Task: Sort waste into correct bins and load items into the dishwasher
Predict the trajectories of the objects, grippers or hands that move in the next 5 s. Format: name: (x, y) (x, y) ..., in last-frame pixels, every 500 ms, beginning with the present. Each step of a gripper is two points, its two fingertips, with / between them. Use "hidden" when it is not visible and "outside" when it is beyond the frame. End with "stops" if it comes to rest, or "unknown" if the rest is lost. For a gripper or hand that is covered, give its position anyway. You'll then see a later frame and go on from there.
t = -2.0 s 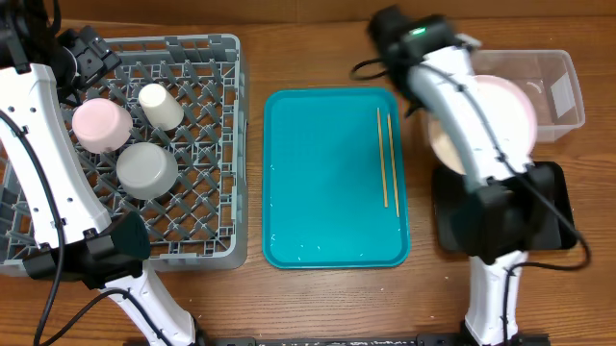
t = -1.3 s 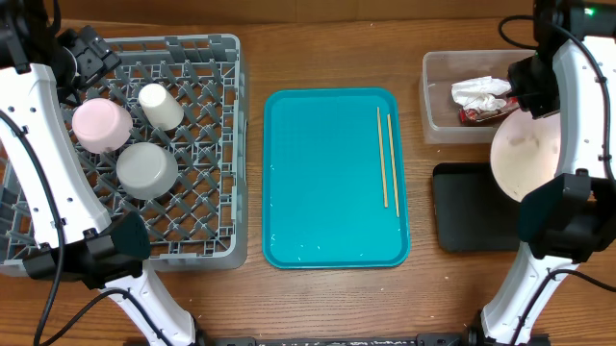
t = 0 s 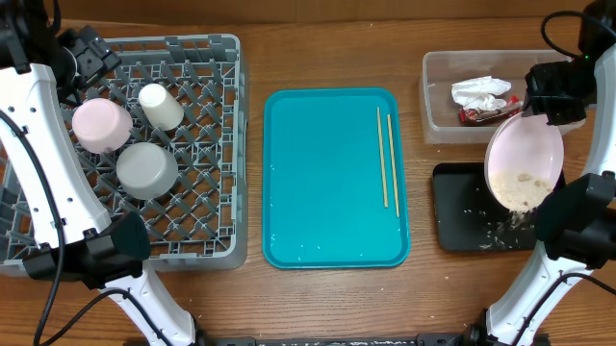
pink plate: (524, 161) (506, 154) (498, 151) (500, 151) (500, 148) (504, 148) (525, 142) (520, 134) (521, 143) (511, 149) (501, 155)
white rice: (520, 191) (504, 185) (496, 186) (499, 195) (499, 200) stops
robot's right gripper: (523, 115)/(523, 115) (506, 104)/(506, 104) (501, 104)/(501, 104) (507, 106)/(507, 106) (508, 99)/(508, 99) (514, 101)/(514, 102) (542, 95)/(542, 95) (538, 87)/(538, 88) (541, 100)/(541, 100) (522, 119)/(522, 119) (517, 115)/(517, 115)

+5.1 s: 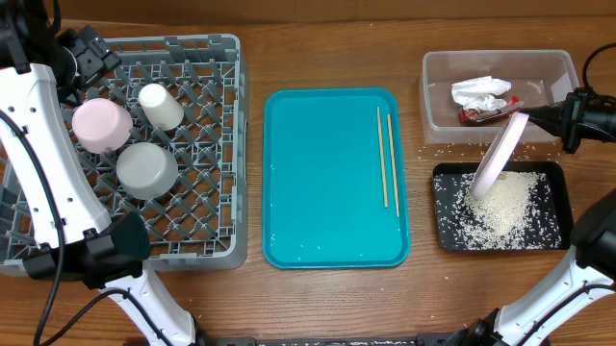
pink plate: (499, 156) (498, 151) (504, 155) (503, 152) (504, 144) (507, 133) (469, 98) (341, 59) (247, 53) (224, 77) (216, 106)
robot's right gripper: (517, 113)/(517, 113) (518, 107)/(518, 107) (524, 113)/(524, 113) (524, 111)/(524, 111) (527, 101)/(527, 101) (533, 92)/(533, 92) (491, 66)/(491, 66) (324, 40)/(324, 40) (237, 34)/(237, 34) (214, 56)/(214, 56) (201, 71)/(213, 80)

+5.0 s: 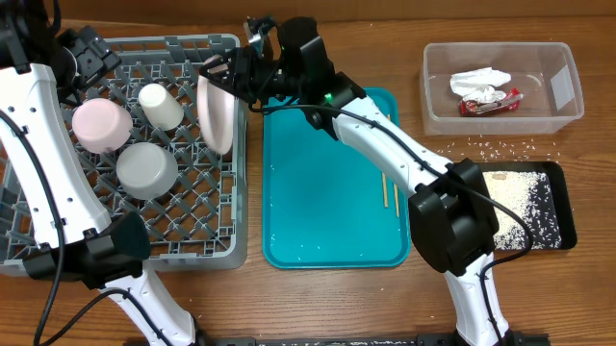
robot's left gripper: (62, 106)/(107, 67) (62, 106)/(107, 67) (62, 106)/(107, 67) (62, 106)/(107, 67) (62, 106)/(107, 67) (63, 104)/(107, 63) (130, 80)/(170, 44) (250, 70)/(304, 64) (344, 116)/(374, 115) (369, 141)/(388, 143) (370, 146)/(386, 146)
robot's right gripper: (201, 71)/(213, 80) (235, 53)/(259, 68) (376, 78)/(407, 90) (387, 110)/(402, 113) (482, 56)/(531, 83) (567, 67)/(609, 106) stops

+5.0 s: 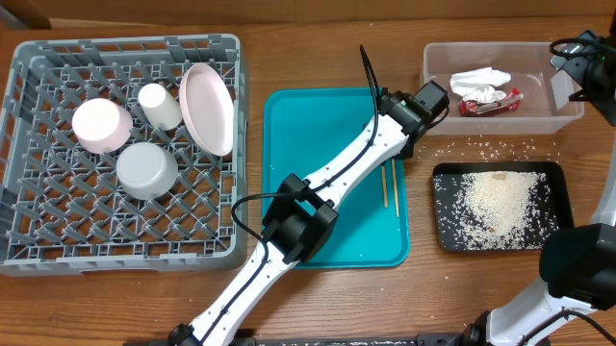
pink plate: (207, 110) (207, 110) (207, 110) (207, 110) (207, 110) (214, 112) (224, 118) (222, 126) (220, 133) (216, 133) (213, 133)
wooden chopstick: (382, 158) (380, 158) (327, 116) (231, 86) (159, 90) (167, 110) (198, 127) (197, 135) (196, 142) hidden hidden
robot's left gripper: (370, 146)/(386, 146) (378, 149)/(378, 149) (333, 120)/(333, 120) (224, 41)/(224, 41) (136, 58)/(136, 58) (167, 104)/(167, 104) (207, 113)/(207, 113) (201, 112)/(202, 112) (192, 110)/(206, 109) (170, 81)/(210, 77) (251, 66)/(290, 68)

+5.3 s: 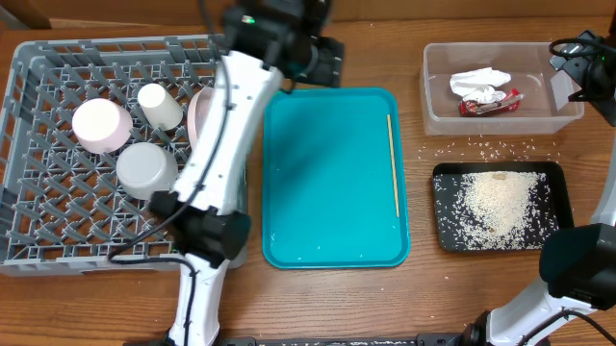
wooden chopstick: (393, 165) (393, 165) (393, 165) (393, 165) (390, 166) (365, 154) (313, 121) (230, 95) (156, 96) (169, 124) (187, 150)
robot's left gripper: (306, 71)/(342, 74) (373, 135)/(393, 136) (376, 144)/(394, 146) (377, 141)/(396, 143) (375, 143)/(393, 145) (377, 148)/(378, 148) (350, 109)/(350, 109) (220, 38)/(220, 38) (142, 59)/(142, 59) (173, 85)/(178, 85) (189, 86)/(198, 85)

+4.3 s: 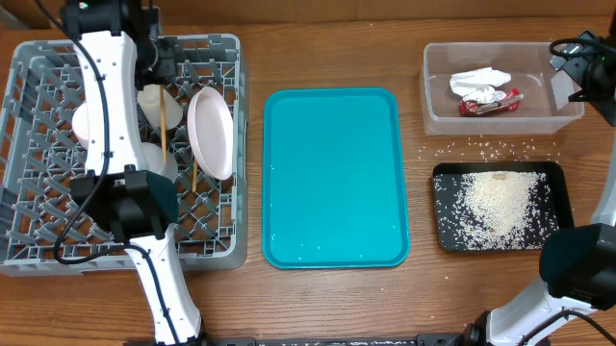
wooden chopstick: (162, 113) (180, 139) (187, 150) stops
robot's left gripper: (164, 81)/(166, 81) (184, 83)/(192, 82) (175, 81)/(194, 77) (136, 79)/(194, 64) (204, 161)/(262, 159) (217, 229)/(273, 224) (243, 176)/(295, 186) (239, 183)/(285, 205) (200, 188)/(251, 199) (180, 202)/(232, 207) (167, 203)/(220, 204)

